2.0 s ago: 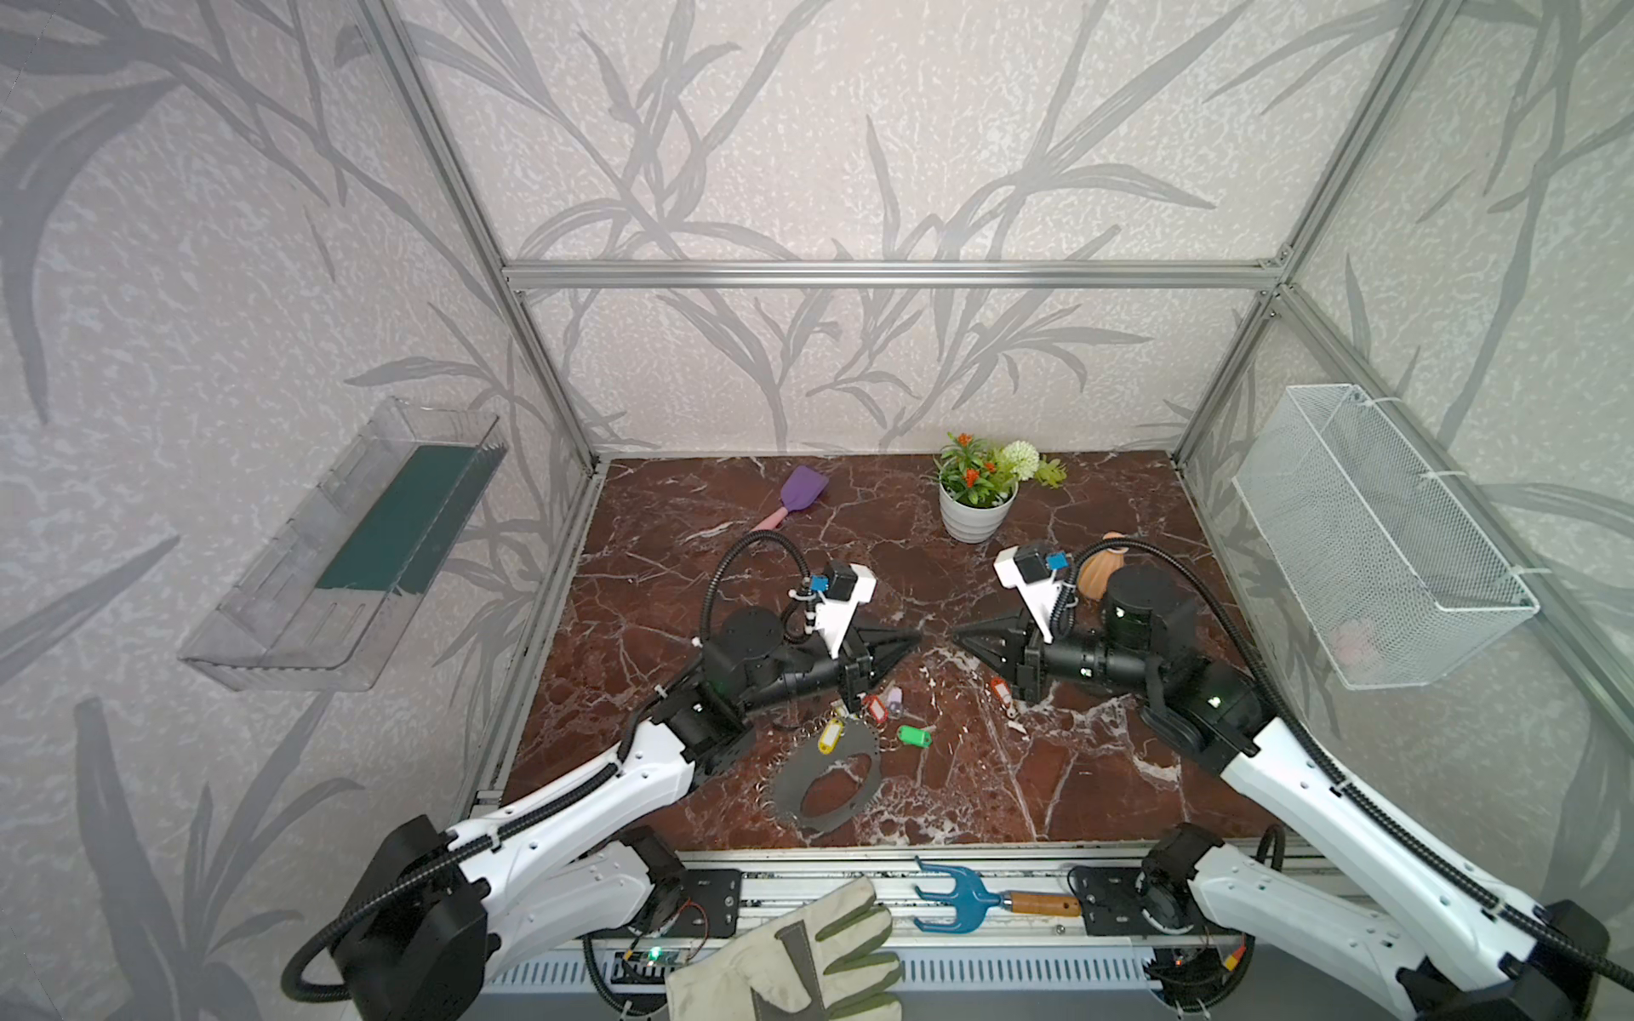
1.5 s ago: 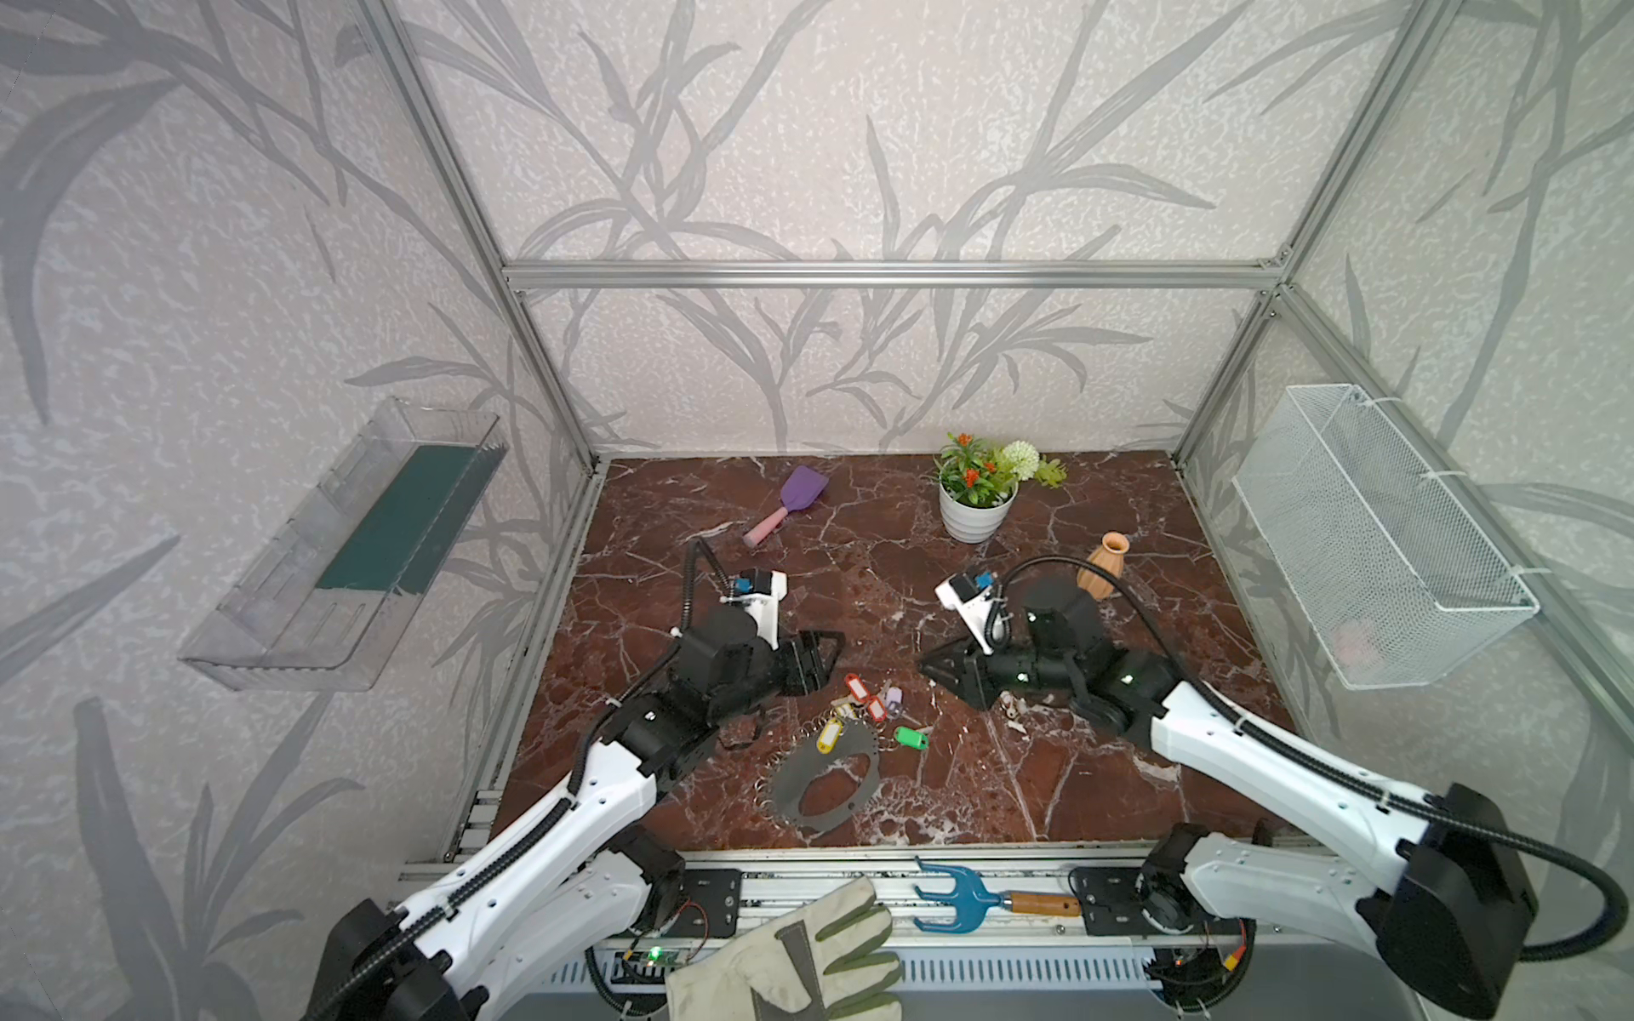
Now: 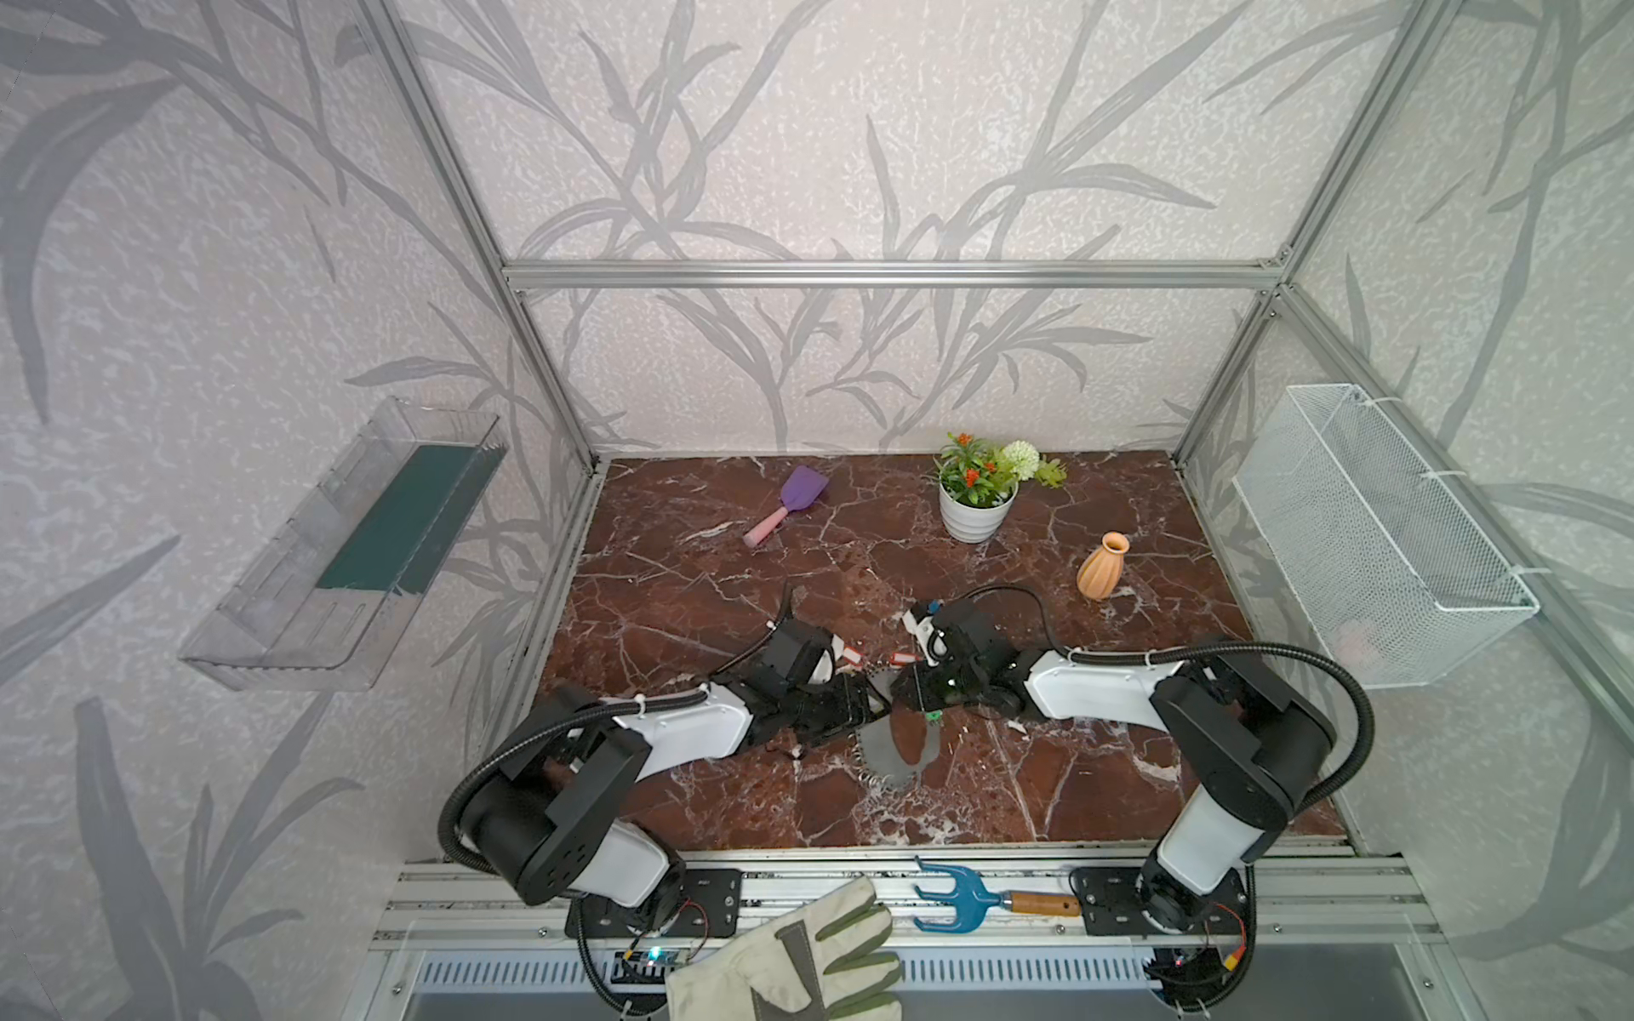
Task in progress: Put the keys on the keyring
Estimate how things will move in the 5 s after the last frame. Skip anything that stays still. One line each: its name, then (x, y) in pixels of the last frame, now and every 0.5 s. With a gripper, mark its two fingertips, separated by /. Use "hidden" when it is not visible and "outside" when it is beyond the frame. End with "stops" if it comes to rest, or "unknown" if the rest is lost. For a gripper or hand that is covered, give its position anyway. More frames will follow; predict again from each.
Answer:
robot's left gripper: (857, 725)/(890, 711) (804, 710)/(834, 696) (784, 707)/(812, 695) (779, 706)/(807, 693) (777, 708)/(805, 695) (777, 710)/(805, 696) (777, 709)/(806, 695) (781, 707)/(809, 694) (780, 706)/(809, 693) (781, 710)/(810, 698) (795, 723)/(833, 708)
robot's right gripper: (893, 689)/(907, 686) (900, 671)/(920, 662) (855, 691)/(875, 672) (859, 705)/(873, 690) (860, 697)/(862, 695) (862, 686)/(863, 686) (869, 712)/(877, 703) (862, 721)/(871, 713) (852, 712)/(862, 703) (850, 705)/(850, 704) (890, 725)/(896, 721)

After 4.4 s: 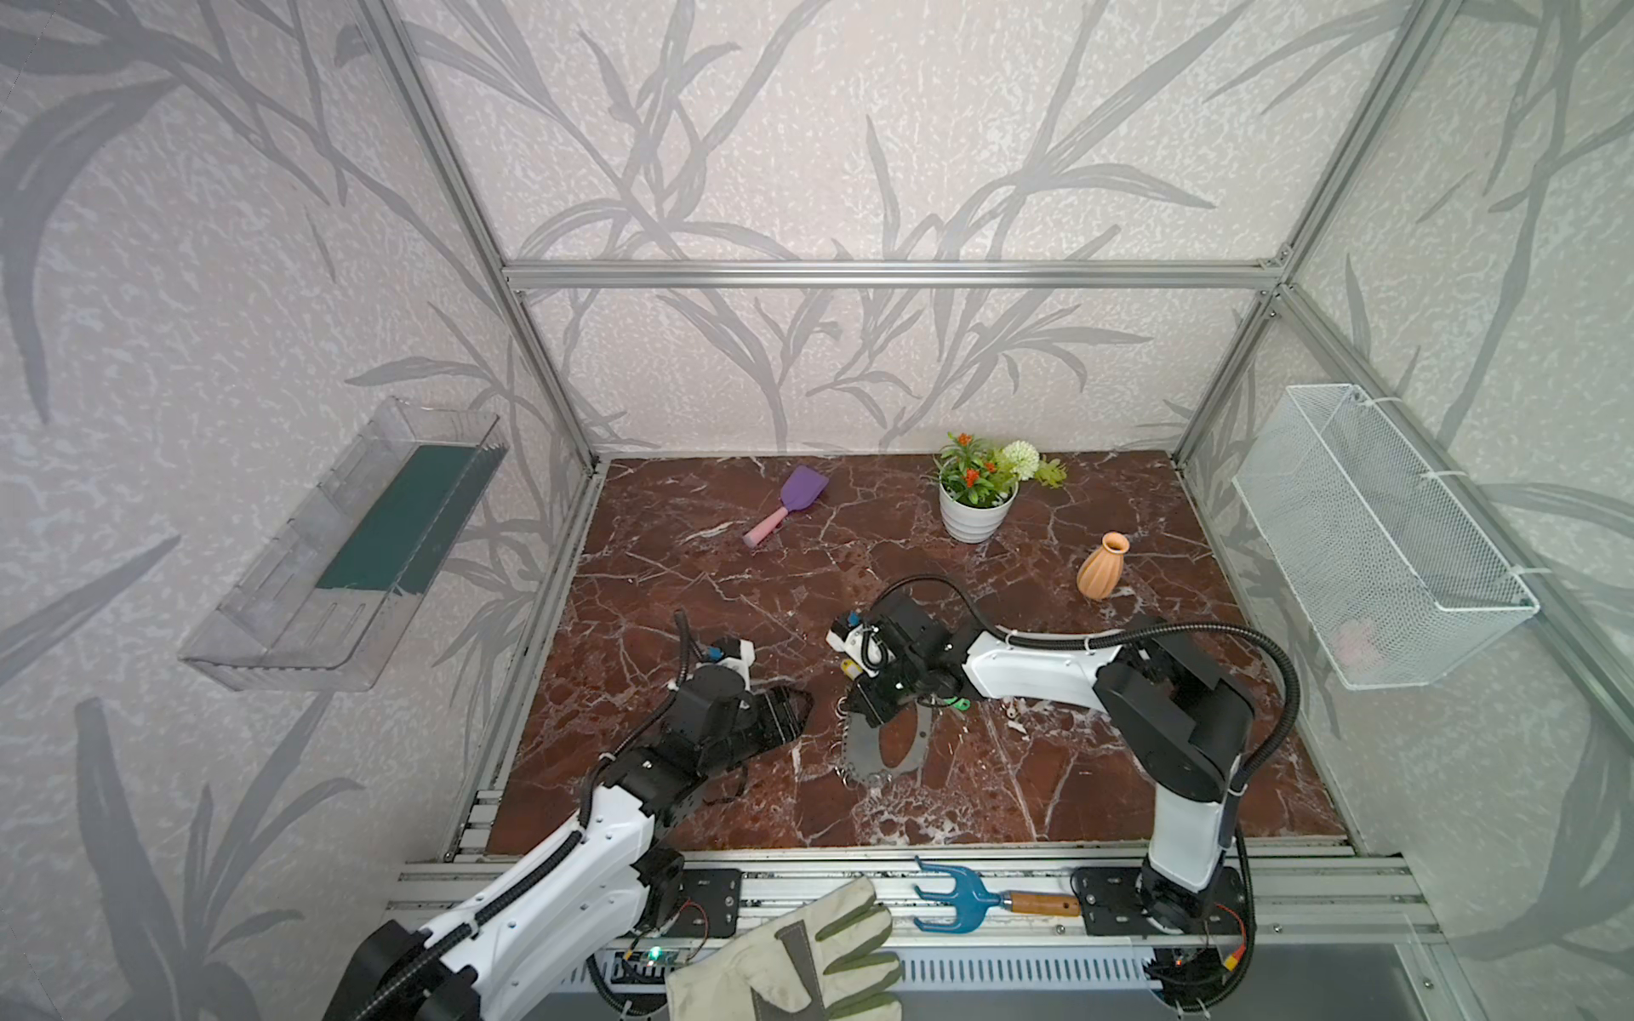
metal keyring plate with tagged keys: (886, 722) (885, 724) (887, 724) (928, 688) (937, 679) stops
robot's left gripper: (780, 711)/(809, 699) (792, 719)/(826, 705) (830, 726)/(867, 714) (906, 723)/(935, 715) (853, 670)/(895, 677) (871, 665)/(894, 676) (884, 668)/(896, 675) (880, 656)/(890, 661) (867, 651)/(878, 657) (878, 689)/(883, 692) (881, 668)/(902, 682)
robot's right gripper: (848, 706)/(848, 705) (879, 713)/(884, 709) (906, 712)/(918, 707) (924, 649)/(937, 647) (928, 648)/(957, 642) (940, 686)/(963, 684) (944, 695)/(945, 695) stops

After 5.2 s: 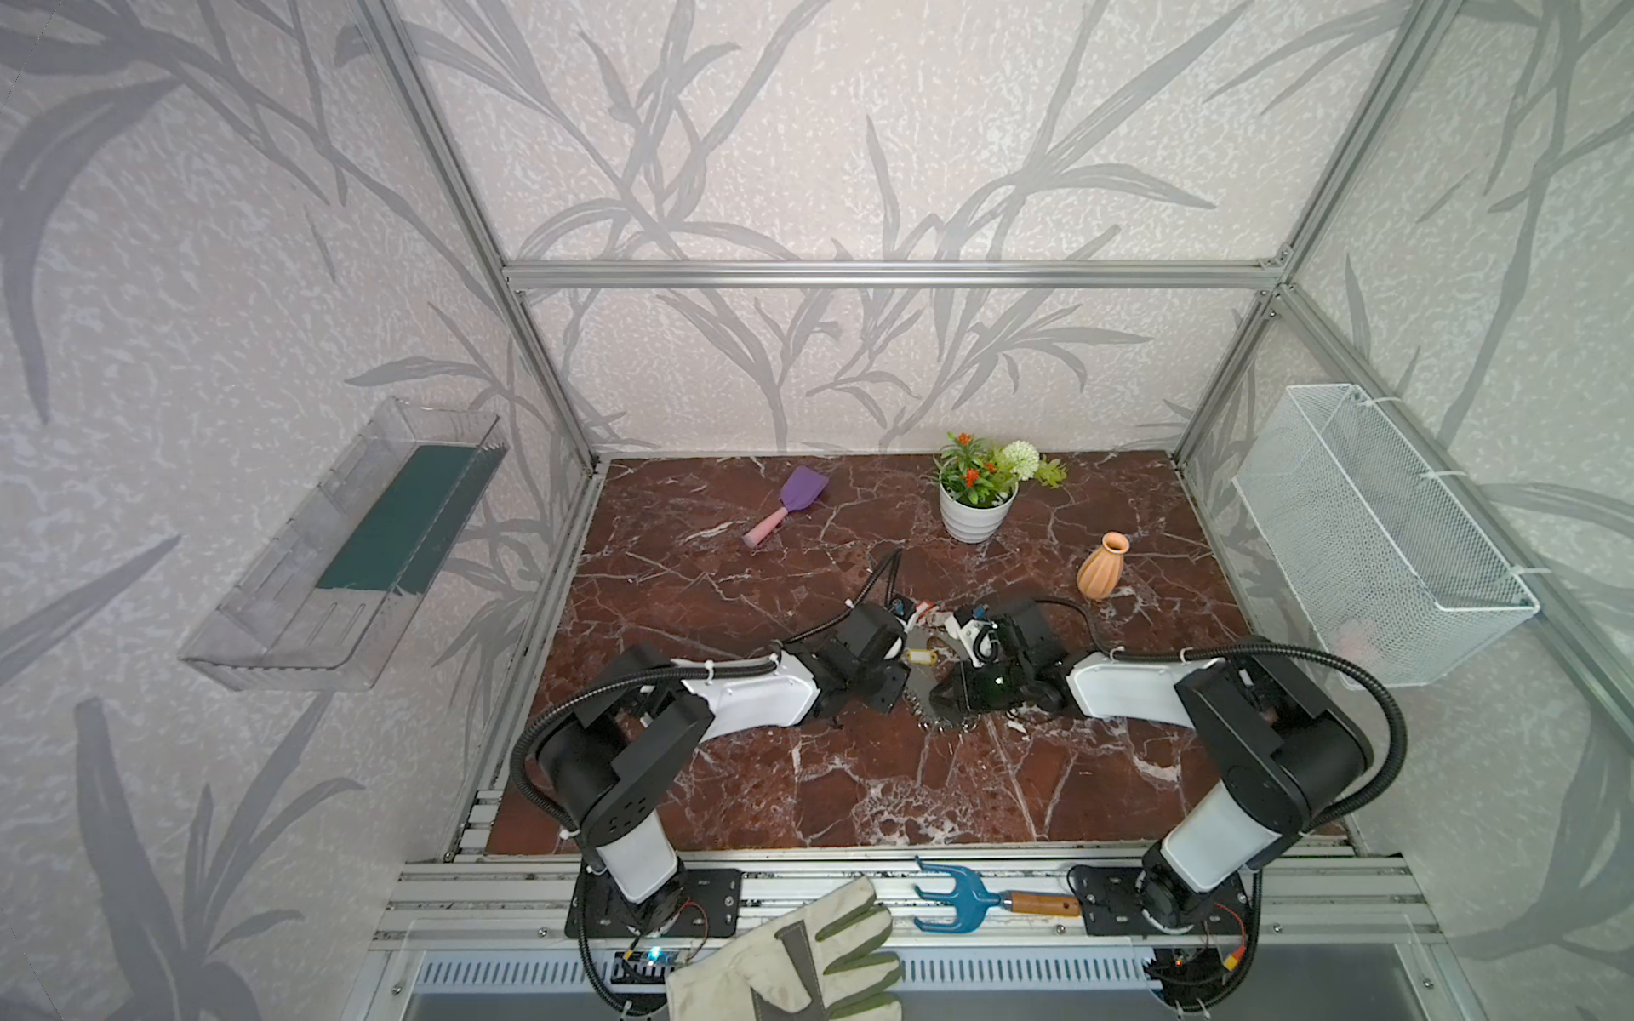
robot's left gripper: (879, 662)/(903, 678) (873, 655)/(898, 670) (869, 650)/(895, 664) (854, 639)/(881, 652) (845, 641)/(873, 653) (826, 635)/(856, 645) (833, 679)/(851, 691) (842, 667)/(861, 682) (848, 661)/(860, 671) (857, 661)/(873, 675) (866, 662)/(878, 674)

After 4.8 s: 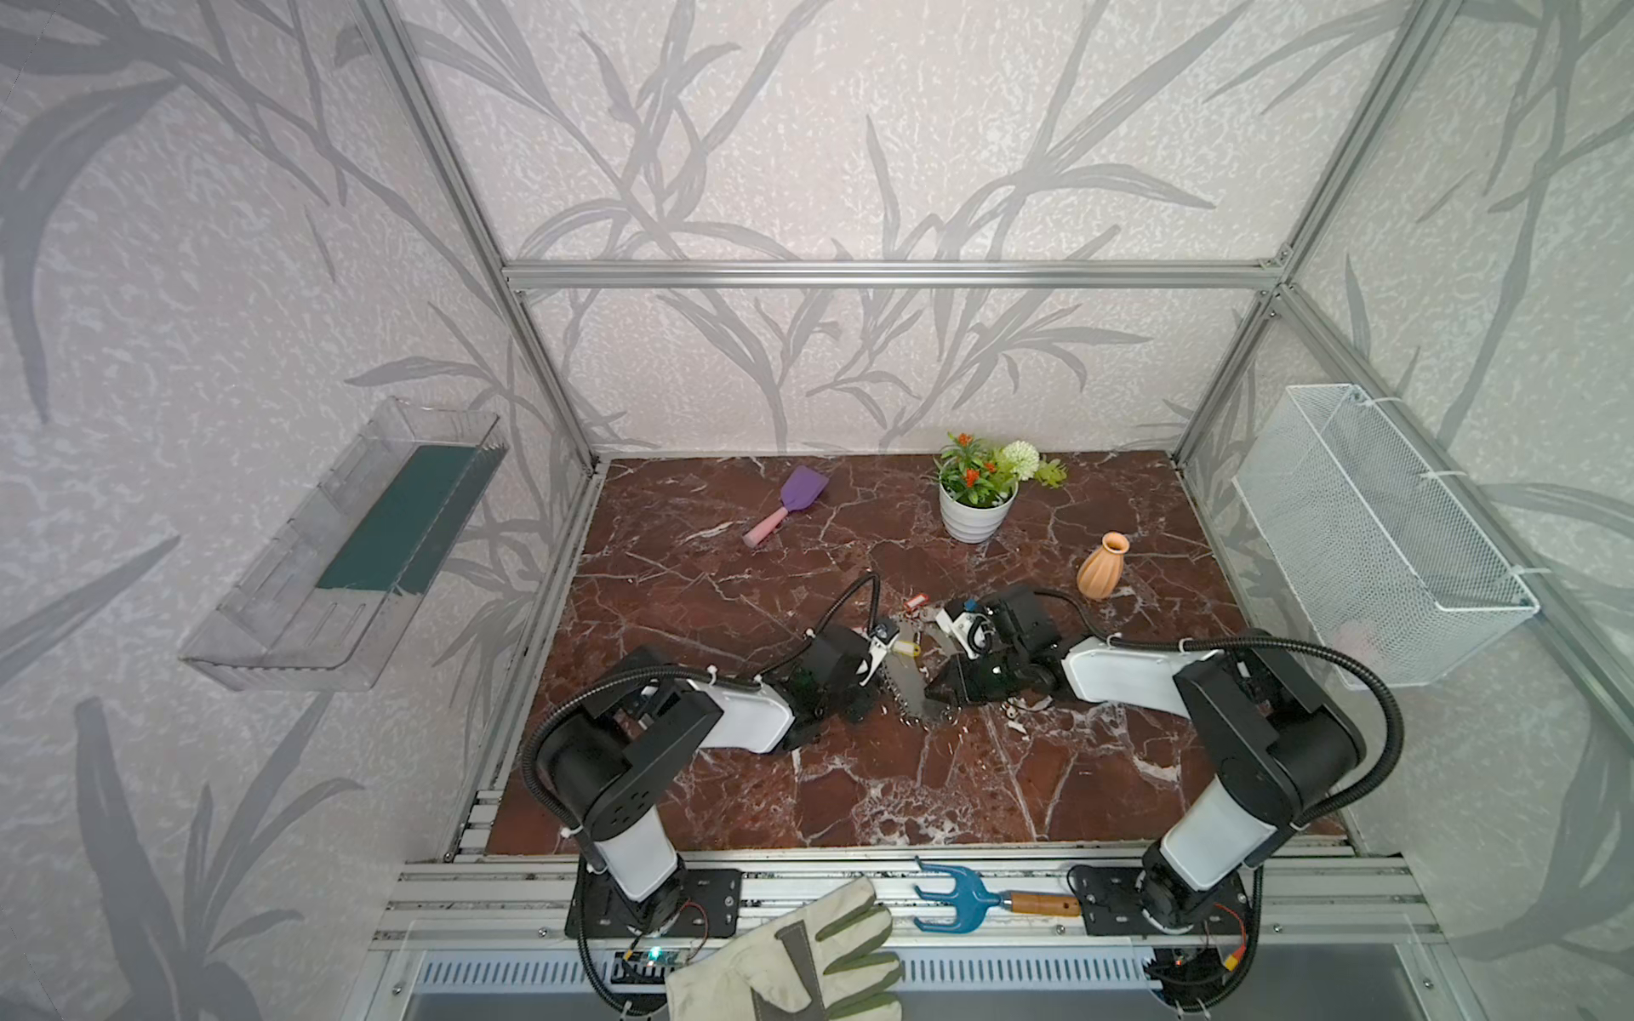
metal keyring plate with tagged keys: (919, 669) (917, 666) (914, 664) (904, 673) (913, 679) (925, 681) (911, 686) (914, 692) (932, 696) (935, 701) (912, 707)
robot's left gripper: (863, 662)/(877, 676) (871, 661)/(877, 666) (873, 658)/(873, 659) (881, 641)/(882, 641) (897, 645)/(897, 645) (907, 638)/(907, 638) (903, 645)/(903, 645) (903, 648)/(903, 649) (904, 653)/(904, 653) (899, 656)/(905, 664) (904, 658)/(910, 666)
robot's right gripper: (927, 693)/(927, 693) (924, 691)/(925, 691) (927, 678)/(928, 678) (938, 656)/(940, 655) (929, 629)/(937, 622) (920, 627)/(926, 621) (911, 631)/(915, 624) (905, 640)/(907, 636) (905, 641)/(906, 640) (915, 655)/(916, 654) (916, 666)/(917, 665)

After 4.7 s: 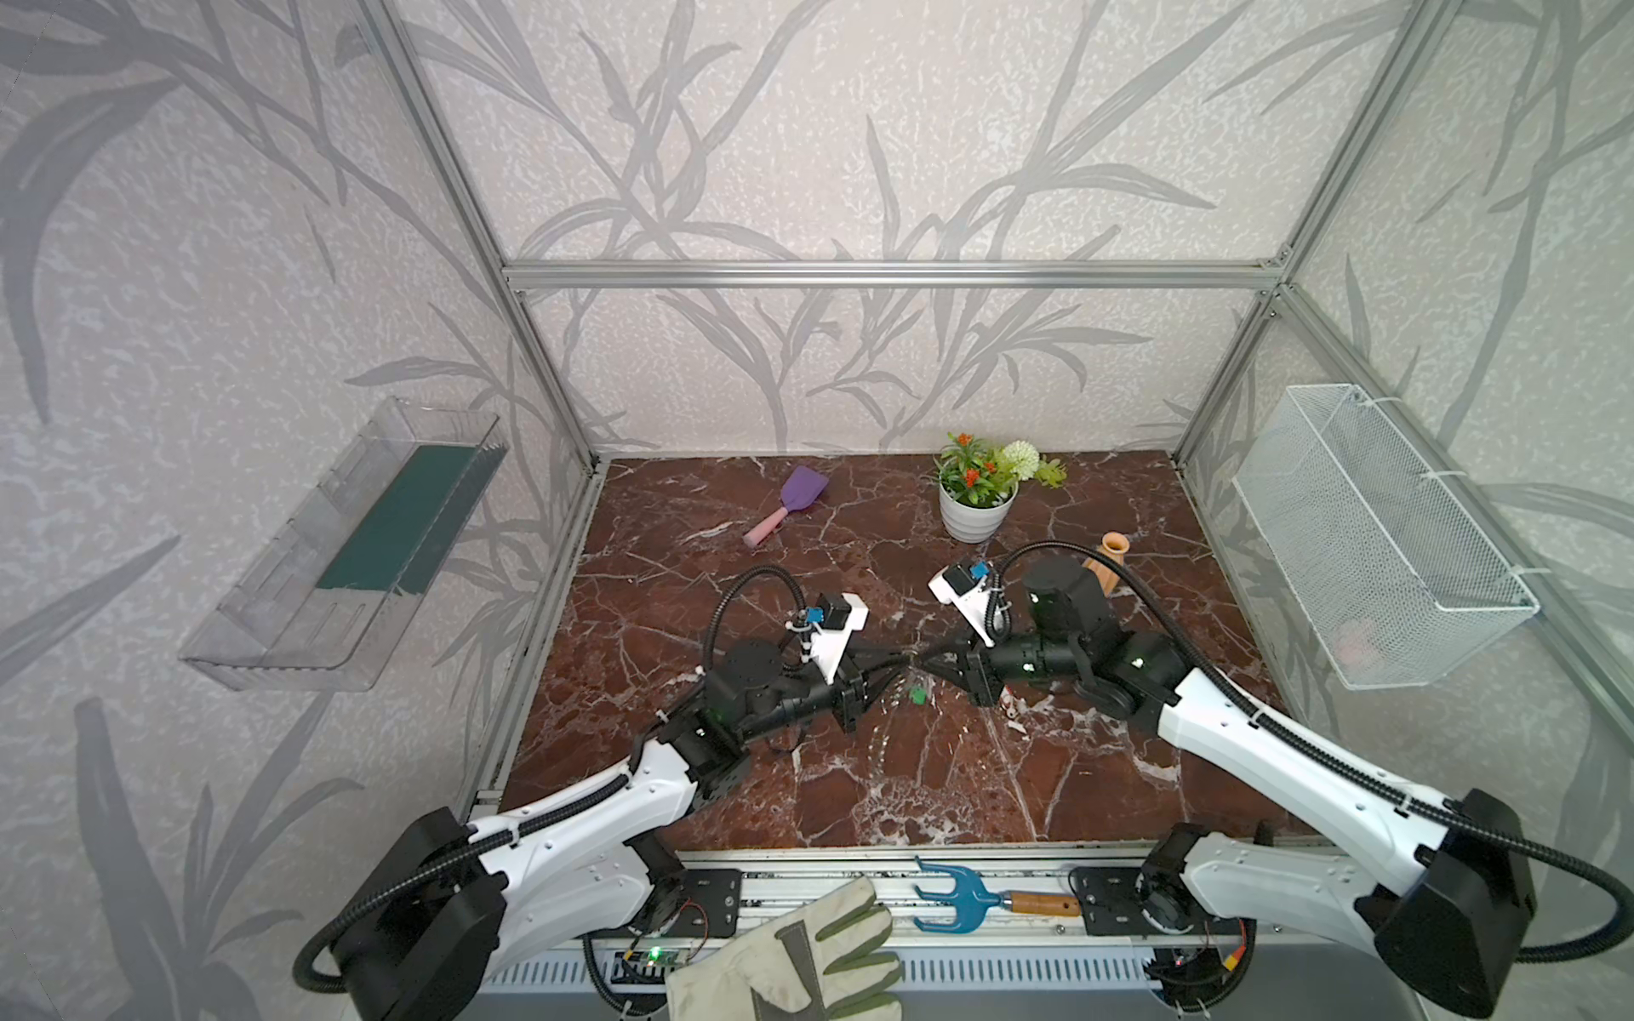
metal keyring plate with tagged keys: (914, 704) (911, 708) (907, 711) (909, 722) (876, 707) (858, 717) (873, 702) (871, 693) stops
robot's left gripper: (901, 653)/(908, 661) (909, 664)/(910, 666) (907, 668)/(908, 668) (895, 677)/(895, 678) (853, 659)/(854, 659) (826, 681)/(826, 681) (846, 664)/(847, 664) (861, 645)/(861, 645) stops
robot's right gripper: (916, 661)/(917, 660) (917, 668)/(917, 668) (916, 669)/(917, 668) (903, 656)/(915, 640) (906, 640)/(925, 624) (902, 657)/(925, 641) (908, 664)/(933, 648) (922, 666)/(948, 654) stops

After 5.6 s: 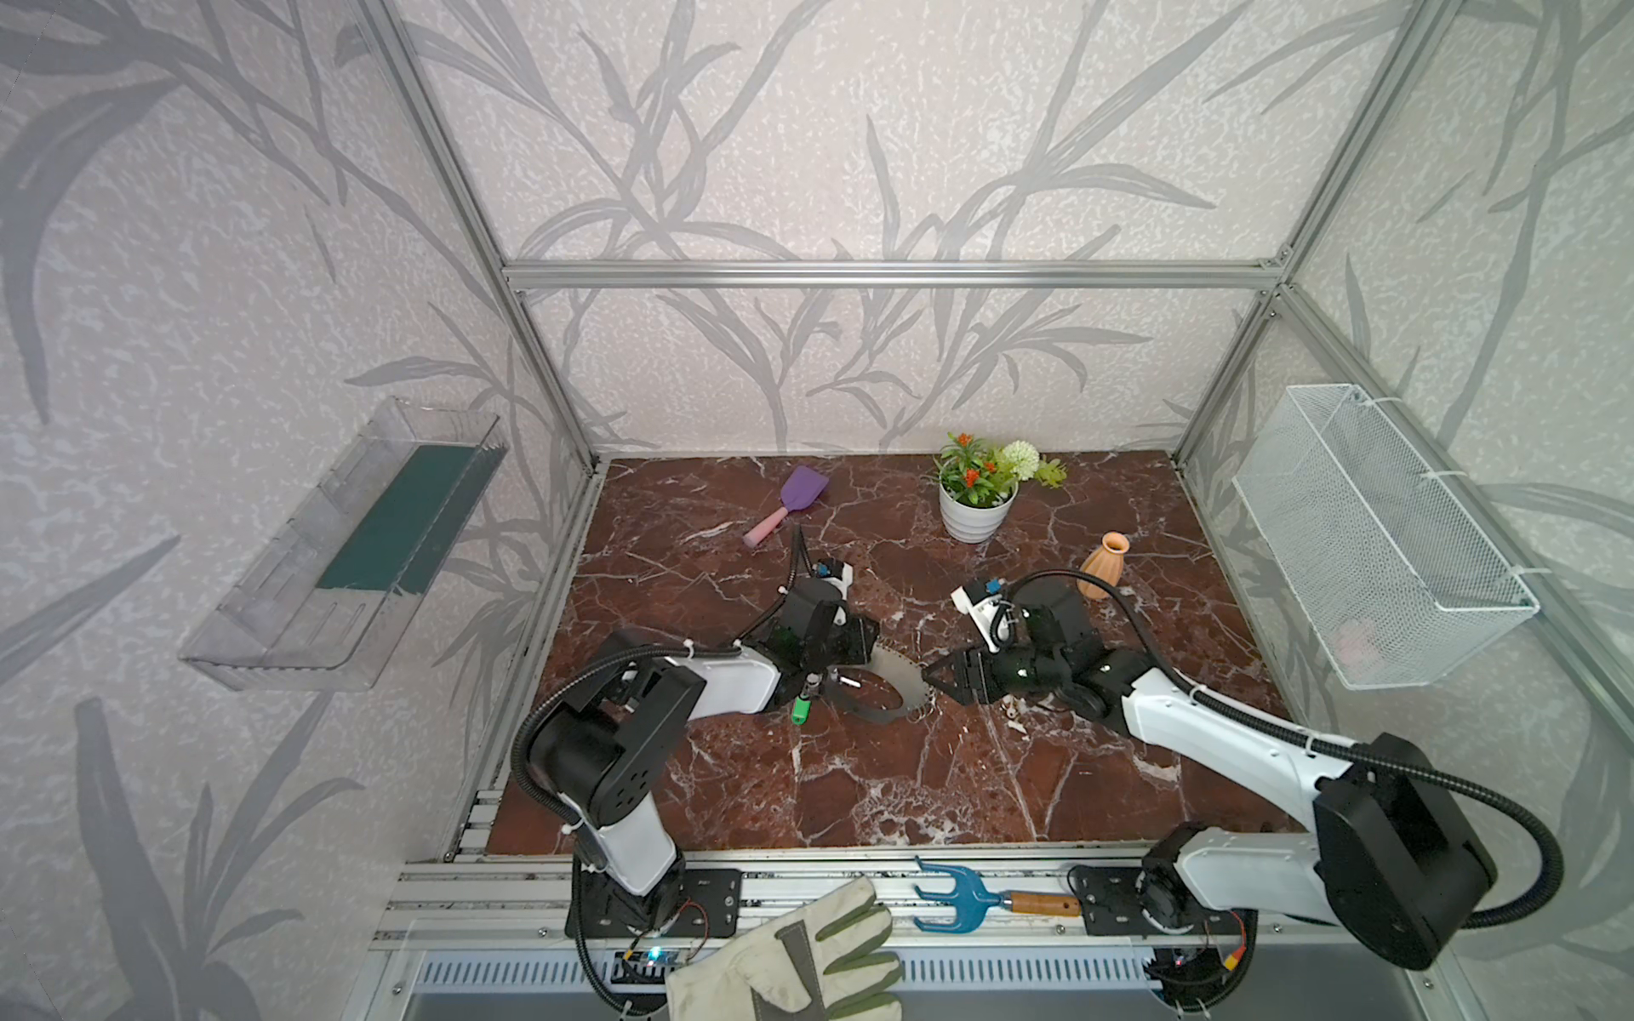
key with red tag: (1006, 699) (1006, 699) (1006, 699) (1006, 699) (1004, 698) (990, 689) (972, 679) (954, 662) (940, 659) stops
robot's left gripper: (863, 627)/(876, 627) (815, 615)/(863, 613) (772, 641)/(821, 631) (773, 646)/(822, 635) (773, 646)/(822, 635) (773, 647)/(822, 636) (830, 643)/(864, 638) (912, 664)/(935, 668) (924, 658)/(951, 665) (939, 656)/(958, 658) (943, 655)/(954, 655)
robot's right gripper: (925, 673)/(949, 663) (979, 653)/(1018, 652) (1000, 702)/(1038, 710) (1005, 704)/(1019, 708) (1006, 706)/(1011, 707) (1001, 702)/(1002, 703) (982, 672)/(983, 672) (963, 652)/(964, 651) stops

